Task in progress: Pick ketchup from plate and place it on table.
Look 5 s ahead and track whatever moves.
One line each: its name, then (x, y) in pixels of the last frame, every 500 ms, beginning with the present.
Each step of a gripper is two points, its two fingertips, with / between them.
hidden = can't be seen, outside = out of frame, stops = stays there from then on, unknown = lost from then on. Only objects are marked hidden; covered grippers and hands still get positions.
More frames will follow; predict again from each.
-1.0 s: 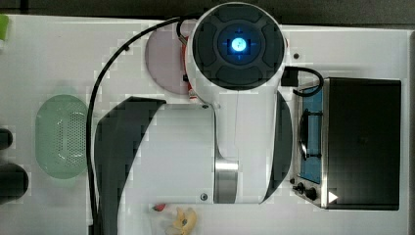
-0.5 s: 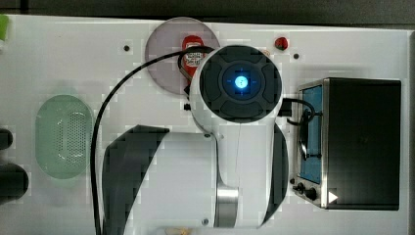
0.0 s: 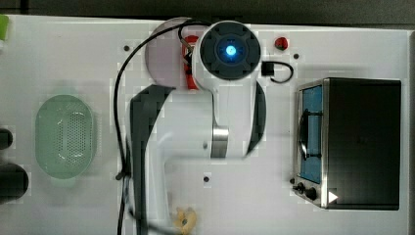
red ketchup bottle: (193, 61) (193, 61) hidden hidden (194, 56) (194, 53) (197, 51) (201, 53) (208, 69) hidden hidden
gripper: (226, 93)/(199, 68) (214, 85)/(187, 73) (209, 73)/(182, 67) (214, 72)/(187, 69) (211, 64)/(185, 61) (205, 65)/(187, 62) (210, 69)/(190, 66) (219, 65)/(195, 62) (230, 98)/(205, 94) (228, 138)/(208, 132) (234, 136)/(209, 128)

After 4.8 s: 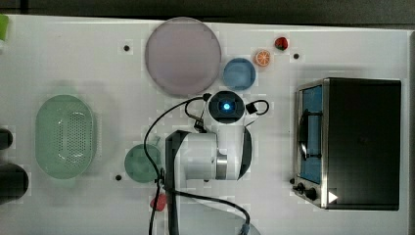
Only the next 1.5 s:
gripper: (230, 138)/(208, 131) (236, 135)/(210, 125) (239, 135)/(214, 116) (248, 123)/(219, 92)

